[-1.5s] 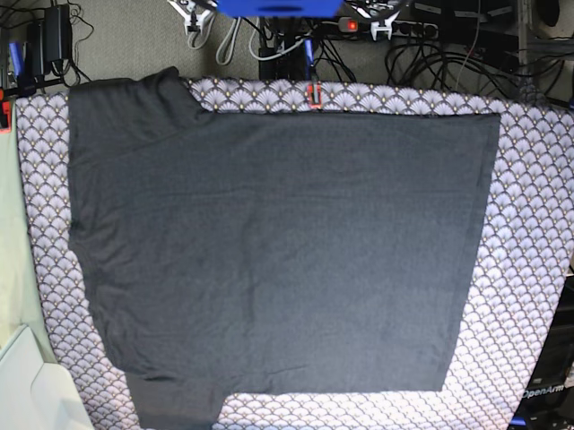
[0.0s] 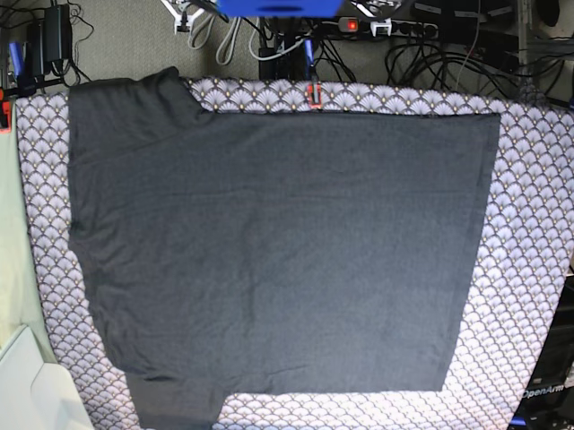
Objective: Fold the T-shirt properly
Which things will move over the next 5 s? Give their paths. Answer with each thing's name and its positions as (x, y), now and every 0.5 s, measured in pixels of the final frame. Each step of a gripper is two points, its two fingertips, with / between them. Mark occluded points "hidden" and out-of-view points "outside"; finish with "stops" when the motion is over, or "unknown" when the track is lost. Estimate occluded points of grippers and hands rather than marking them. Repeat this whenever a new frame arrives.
robot's left gripper: outside outside outside outside outside (410, 21)/(389, 17) (444, 74)/(413, 71) (458, 108)/(428, 106) (459, 106)/(428, 104) (471, 102)/(441, 103) (468, 97)/(439, 98)
robot's right gripper: outside outside outside outside outside (138, 16)/(123, 20) (148, 81)/(129, 85) (127, 123)/(104, 126) (110, 134)/(90, 132) (81, 145)/(65, 142) (80, 133)/(66, 128)

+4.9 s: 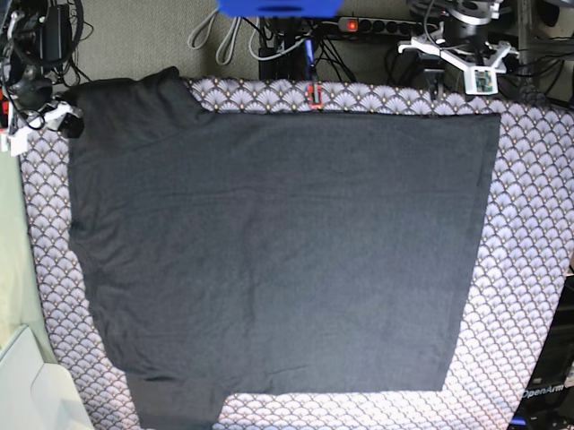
dark grey T-shirt: (272, 245) (272, 245) (272, 245) (272, 245) (272, 245) (272, 245) (272, 245) (274, 242) (279, 232) (276, 246) (269, 266)
robot's left gripper: (470, 98)/(440, 98) (467, 97)/(438, 98) (467, 106)/(439, 108) (517, 108)/(494, 115) (516, 128)/(496, 138) (493, 131)/(472, 140) (470, 135)/(469, 136) (490, 123)/(488, 124) (511, 105)/(509, 105) (503, 153)/(501, 154) (506, 212)/(504, 213)
robot's right gripper: (80, 133)/(66, 128) (98, 128)/(84, 124) (100, 123)/(98, 123) (100, 123)/(98, 123) (101, 126)/(99, 126) (101, 126)/(99, 126) (101, 126)/(99, 126) (99, 123)/(97, 123) (77, 120)/(75, 120) (73, 163)/(71, 163) (80, 213)/(78, 212)

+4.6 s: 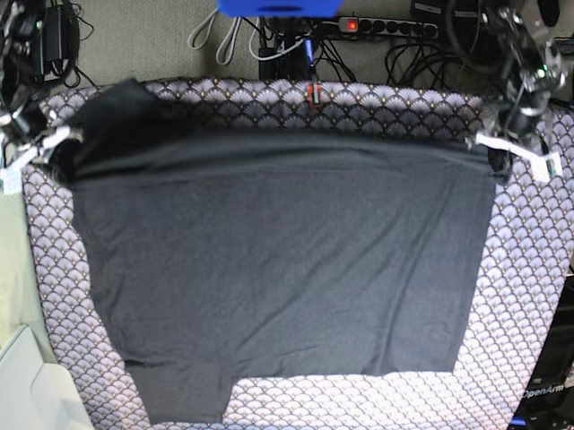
dark grey T-shirt: (274, 250) (268, 270) (271, 278) (273, 284) stops
robot's left gripper: (502, 166)/(500, 166) (506, 214)/(504, 214) (498, 227)/(497, 228) (505, 266)/(503, 267) (496, 258)/(495, 259) (494, 269)/(484, 276) (495, 245)/(485, 252) (501, 232)/(491, 238) (502, 229)/(492, 235) (504, 223)/(494, 229) (520, 207)/(510, 213)
robot's right gripper: (71, 177)/(69, 177) (79, 220)/(77, 219) (86, 255)/(84, 254) (109, 274)/(108, 274) (108, 277)/(107, 276) (115, 290)/(109, 289) (111, 265)/(105, 264) (115, 261)/(102, 259) (122, 256)/(113, 255) (115, 277)/(114, 277) (124, 292)/(123, 292)

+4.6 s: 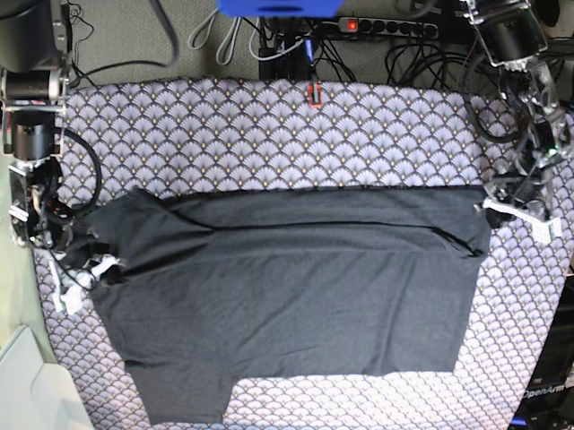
dark grey T-shirt: (274, 286) (274, 286) (274, 287) (274, 287) (274, 287) (274, 287) (274, 287) (274, 287) (274, 287) (276, 278) (279, 252)
robot's left gripper: (506, 220)/(495, 225) (522, 207)/(512, 213) (520, 200)/(511, 206) (520, 200)/(510, 206) (520, 199)/(510, 205) (519, 198)/(509, 205) (509, 197)/(496, 206) (502, 191)/(484, 204) (495, 197)/(482, 208) (498, 187)/(496, 188) (520, 163)/(518, 164)
robot's right gripper: (117, 278)/(116, 278) (123, 295)/(122, 294) (134, 296)/(125, 294) (104, 256)/(87, 254) (92, 232)/(75, 229) (103, 216)/(86, 215) (109, 218)/(94, 218) (109, 219)/(95, 218) (109, 218)/(95, 218) (103, 205)/(101, 205) (86, 169)/(84, 169)

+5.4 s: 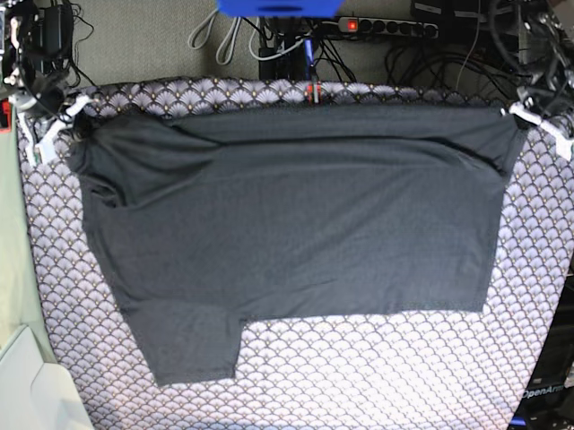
robot's left gripper: (526, 125)/(524, 126) (525, 117)/(523, 118) (542, 120)/(510, 128) outside/(541, 134) outside/(561, 157) outside/(564, 186) outside/(564, 183) outside/(557, 192) (551, 242)/(515, 261) (507, 277)/(471, 297) (506, 267)/(470, 288)
robot's right gripper: (89, 134)/(87, 134) (90, 124)/(88, 124) (98, 123)/(74, 127) (31, 136)/(8, 134) (58, 246)/(33, 244) (117, 300)/(92, 297) (121, 280)/(97, 277) (139, 280)/(116, 278) (137, 277)/(135, 277) stops

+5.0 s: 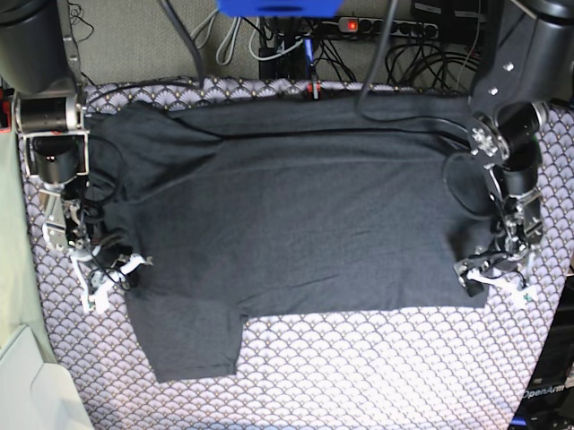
dark grey T-shirt: (283, 215) (283, 215) (284, 215) (284, 214) (284, 208) (280, 195) (275, 179) (275, 172) (274, 165) stops
robot's left gripper: (506, 267)/(470, 288) (493, 272)/(454, 286) (483, 275)/(457, 284) (472, 277)/(470, 278) (474, 266)/(472, 266) (493, 265)/(491, 265) (497, 231)/(495, 231) (517, 192)/(515, 192) (505, 174)/(503, 174) (510, 166)/(487, 168) (515, 165)/(485, 167)
robot's right gripper: (137, 275)/(135, 275) (137, 275)/(135, 275) (137, 275)/(135, 275) (137, 276)/(136, 276) (128, 258)/(126, 258) (112, 258)/(110, 258) (100, 230)/(98, 230) (107, 194)/(105, 195) (109, 173)/(107, 174) (114, 154)/(99, 159) (72, 176)/(45, 183)

